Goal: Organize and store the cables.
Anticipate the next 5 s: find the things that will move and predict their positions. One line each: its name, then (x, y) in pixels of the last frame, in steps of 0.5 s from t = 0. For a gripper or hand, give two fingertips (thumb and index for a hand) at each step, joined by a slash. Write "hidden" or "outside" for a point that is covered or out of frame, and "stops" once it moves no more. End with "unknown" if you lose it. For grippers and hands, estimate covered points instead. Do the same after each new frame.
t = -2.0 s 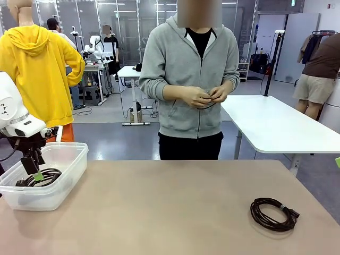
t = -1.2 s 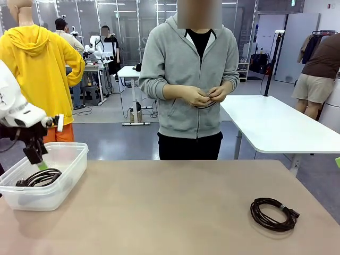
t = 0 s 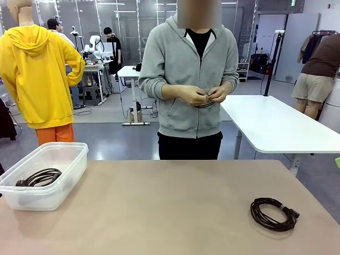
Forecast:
coiled black cable: (274, 215) (274, 215) (274, 215) (274, 215) (274, 215) (274, 215) (274, 215) (274, 215) (274, 215) (275, 214) (276, 206)
hand on the left: (205, 94)/(208, 98) (206, 96)/(208, 100) (206, 98)/(209, 104) (206, 99)/(209, 105) (206, 99)/(209, 105) (207, 97)/(212, 102) stops
robot's right gripper: outside/(338, 163) outside/(338, 163) outside/(338, 163) outside/(338, 163) (323, 167)/(306, 175) (314, 194)/(296, 203) (306, 198)/(287, 207) (301, 205)/(282, 214) (293, 204)/(279, 211) (287, 206)/(279, 210) (286, 207)/(282, 208)

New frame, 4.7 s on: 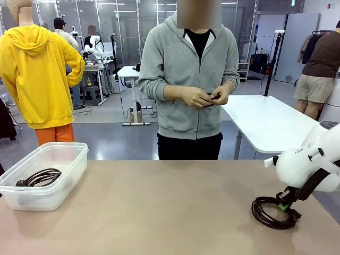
coiled black cable: (276, 213) (276, 202) (277, 190) (277, 190) (262, 188) (223, 184) (168, 187) (141, 194) (138, 199) stops
coiled black USB cable: (207, 100) (206, 99) (207, 99) (208, 100) (211, 100) (216, 104) (227, 119) (239, 152) (249, 188) (252, 203) (252, 203)
hand on the left: (208, 97)/(212, 101) (208, 96)/(211, 101) (208, 96)/(211, 100) (209, 96)/(212, 100) (211, 97)/(213, 102) (212, 101)/(214, 106) (188, 112)/(189, 118) (167, 122)/(166, 129) (164, 130)/(160, 136) (161, 145)/(157, 151) (160, 159)/(156, 165)
hand on the right: (212, 95)/(211, 100) (212, 96)/(211, 100) (211, 97)/(212, 102) (213, 98)/(212, 103) (215, 98)/(214, 103) (219, 101)/(219, 106) (229, 111)/(231, 117) (243, 142)/(249, 145) (244, 167)/(248, 170) (226, 155)/(225, 161) (218, 138)/(220, 145)
robot's right gripper: (287, 207)/(282, 209) (286, 202)/(283, 203) (290, 184)/(286, 185) (290, 187)/(285, 188) (286, 186)/(281, 187) (242, 178)/(237, 179) (179, 181)/(175, 182) (154, 193)/(150, 194) (157, 193)/(147, 195) (165, 185)/(148, 188) (191, 169)/(169, 171)

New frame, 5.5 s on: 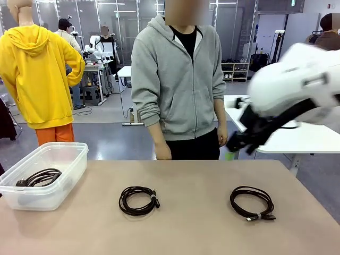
hand on the left: (169, 158)/(166, 165) (164, 149)/(162, 154) (168, 140)/(165, 145) (157, 143)/(154, 148) (137, 146)/(135, 152) (124, 149)/(122, 155) (130, 149)/(128, 155) (136, 149)/(134, 155) stops
hand on the right: (219, 140)/(220, 147) (221, 146)/(220, 152) (223, 149)/(222, 155) (216, 151)/(216, 157) (191, 149)/(191, 155) (182, 149)/(182, 155) (189, 148)/(189, 154) (196, 148)/(196, 154) (198, 149)/(198, 155) (196, 150)/(196, 156) (195, 150)/(195, 156)
robot's left gripper: outside outside outside (22, 175)/(26, 153) (108, 186)/(103, 166) (124, 190)/(118, 170) (128, 190)/(119, 171) (148, 194)/(131, 179) (158, 193)/(140, 181) (169, 191)/(144, 189) (166, 196)/(142, 197)
robot's right gripper: (245, 155)/(225, 158) (304, 157)/(290, 165) (307, 160)/(296, 170) stops

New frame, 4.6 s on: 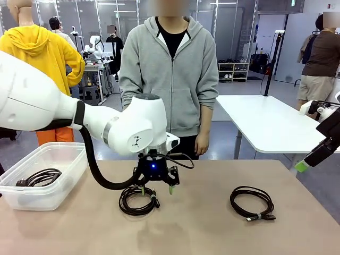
coiled black cable: (139, 201) (139, 201) (139, 201) (139, 201) (139, 199) (140, 190) (142, 158) (138, 154) (125, 148) (77, 135) (31, 137)
robot's left gripper: (170, 193)/(146, 192) (166, 195)/(143, 196) (166, 192)/(144, 194) (162, 197)/(147, 199) (156, 199)/(149, 200) (159, 194)/(155, 194) (162, 159)/(157, 158) (161, 158)/(157, 157) (150, 153)/(146, 152) (101, 134)/(97, 134) (55, 139)/(51, 139)

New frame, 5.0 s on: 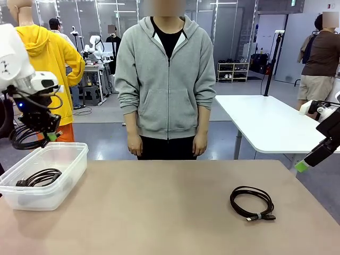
coiled black cable: (31, 137) (33, 157) (39, 167) (43, 173) stops
hand on the left: (142, 150)/(139, 156) (142, 150)/(139, 156) (142, 151)/(139, 156) (140, 151)/(138, 156) (137, 150)/(134, 156) stops
hand on the right: (193, 150)/(194, 156) (193, 150)/(194, 156) (193, 150)/(194, 156) (192, 150)/(193, 156) (189, 150)/(190, 155) stops
robot's left gripper: (55, 139)/(51, 139) (55, 157)/(51, 157) (60, 165)/(52, 165) (64, 164)/(45, 164) (65, 163)/(42, 163) (65, 164)/(42, 164) (65, 164)/(42, 164) (65, 164)/(42, 163) (52, 157)/(31, 153) (16, 168)/(3, 163) (16, 170)/(3, 164)
robot's right gripper: (309, 159)/(297, 169) (309, 159)/(297, 169) (309, 159)/(297, 169) (309, 159)/(297, 169) (309, 159)/(297, 169) (309, 159)/(297, 169) (309, 159)/(297, 169) (309, 159)/(297, 169) (305, 159)/(296, 170) (268, 164)/(274, 184) (265, 168)/(273, 189)

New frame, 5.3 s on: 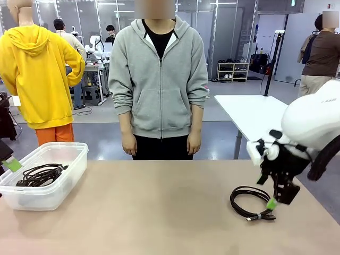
coiled black USB cable: (252, 203) (252, 203) (252, 203) (252, 203) (253, 203) (251, 187) (222, 176) (174, 180) (158, 189) (153, 197) (153, 200)
robot's right gripper: (259, 185)/(269, 206) (255, 206)/(265, 226) (253, 208)/(263, 228) (256, 214)/(263, 228) (256, 216)/(259, 223) (253, 202)/(255, 205) (231, 188)/(232, 190) (168, 188)/(168, 191) (152, 204)/(152, 207) (151, 198)/(150, 206) (155, 186)/(152, 200)

